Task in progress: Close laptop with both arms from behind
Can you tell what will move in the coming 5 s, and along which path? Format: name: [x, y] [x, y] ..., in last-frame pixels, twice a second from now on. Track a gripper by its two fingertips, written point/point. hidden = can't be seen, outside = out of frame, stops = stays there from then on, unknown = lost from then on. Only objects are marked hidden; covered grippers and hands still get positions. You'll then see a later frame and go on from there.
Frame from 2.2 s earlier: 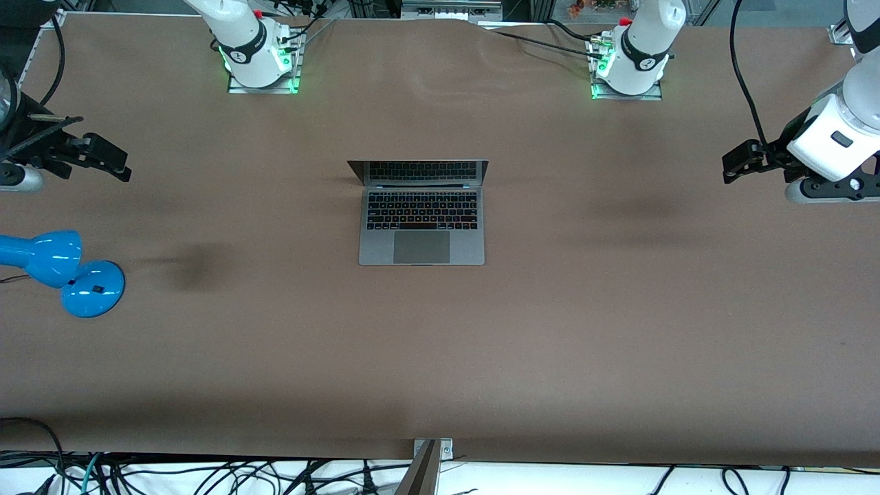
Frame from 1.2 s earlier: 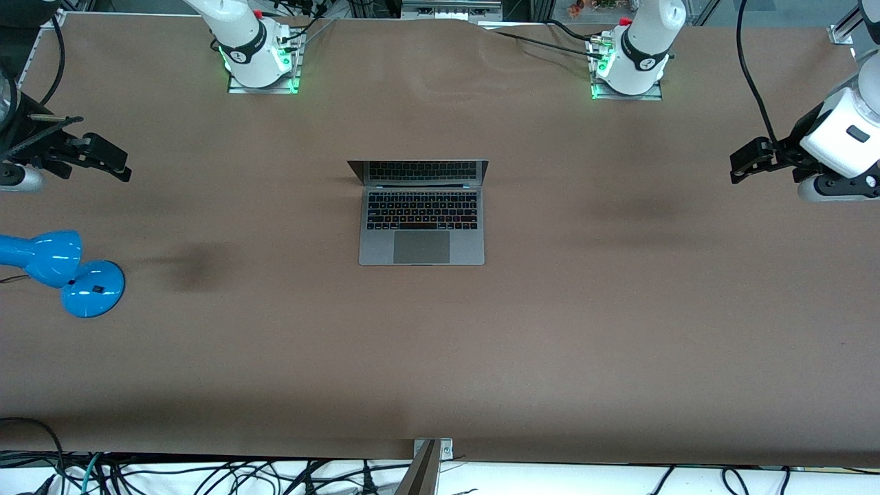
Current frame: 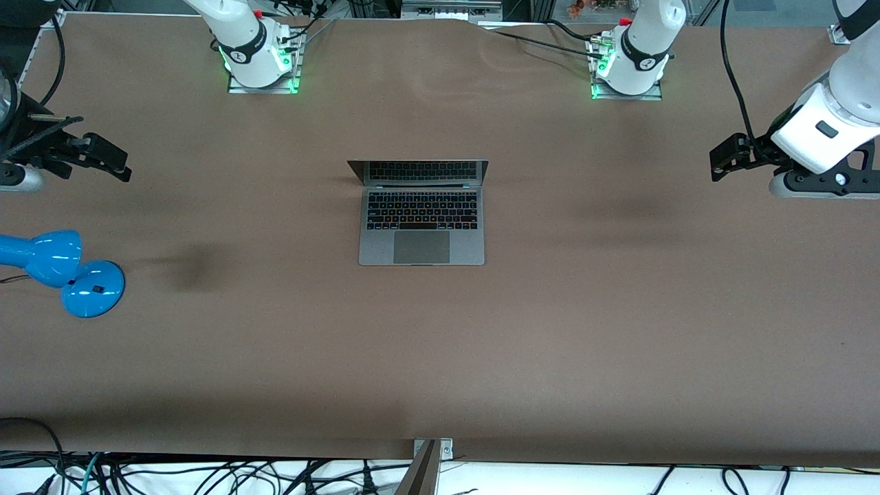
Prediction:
robot's left gripper: [715, 175]/[773, 176] [700, 175]/[758, 178] [685, 187]/[740, 191] [595, 173]/[645, 172] [529, 163]/[574, 155] [524, 146]/[568, 136] [502, 109]/[526, 103] [480, 115]/[481, 115] [467, 133]/[468, 133] [468, 146]/[468, 145] [469, 161]/[469, 161]
robot's right gripper: [71, 174]/[126, 177] [72, 174]/[126, 177] [106, 160]/[160, 159] [162, 144]/[213, 138] [237, 128]/[284, 123] [309, 118]/[351, 120] [355, 117]/[365, 118] [367, 124]/[367, 124] [363, 135]/[364, 135] [370, 159]/[370, 159] [376, 186]/[376, 186]

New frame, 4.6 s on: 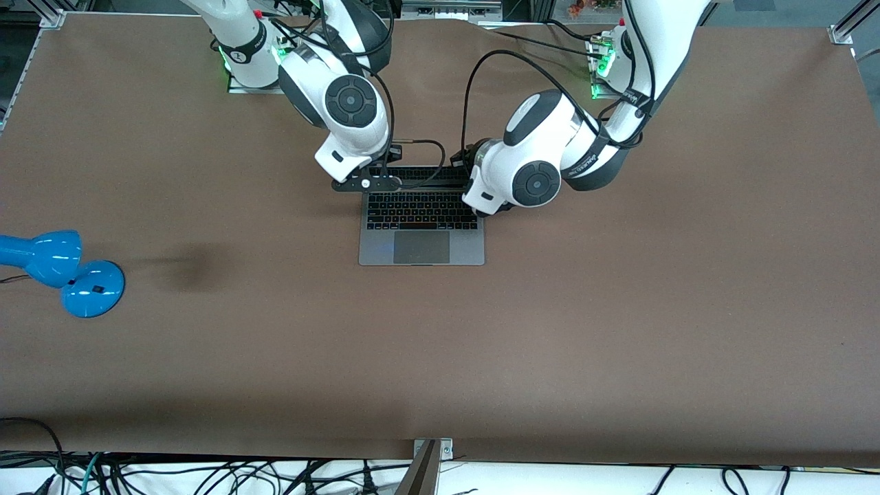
robot's left gripper: [467, 149]/[467, 149] [470, 163]/[471, 163] [474, 182]/[474, 181] [476, 207]/[476, 207] [471, 228]/[471, 228] [466, 235]/[466, 235] [462, 246]/[474, 240] [475, 249]/[510, 234] [533, 242]/[577, 233] [626, 217]/[676, 214] [684, 169]/[740, 170]
robot's right gripper: [372, 163]/[372, 163] [376, 191]/[376, 191] [373, 218]/[374, 218] [375, 235]/[376, 235] [375, 241]/[375, 241] [375, 241]/[375, 241] [363, 252]/[367, 252] [320, 260]/[353, 264] [250, 265]/[293, 270] [153, 261]/[200, 260] [56, 205]/[111, 203]

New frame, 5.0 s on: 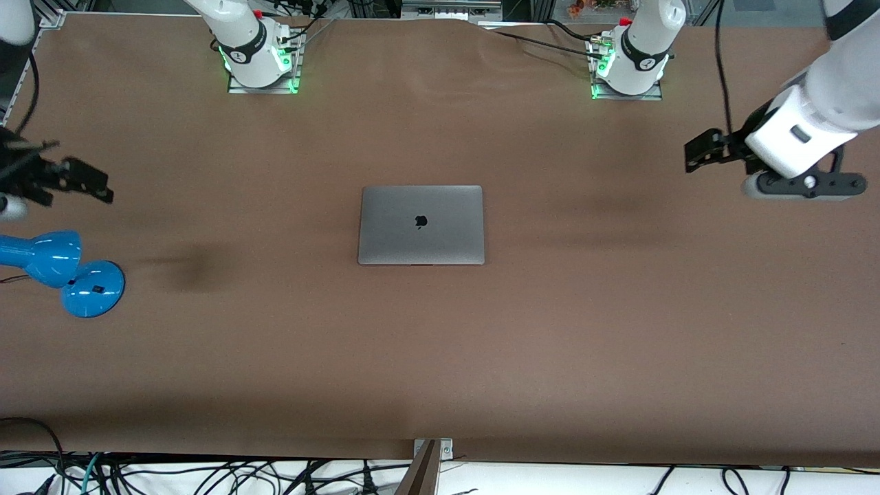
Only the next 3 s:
robot's left gripper: [687, 167]/[744, 168] [709, 141]/[766, 143] [727, 143]/[784, 145] [717, 155]/[773, 157] [709, 162]/[765, 164] stops
robot's right gripper: [53, 200]/[109, 198] [59, 150]/[114, 150] [72, 157]/[126, 156] [69, 165]/[124, 164] stops

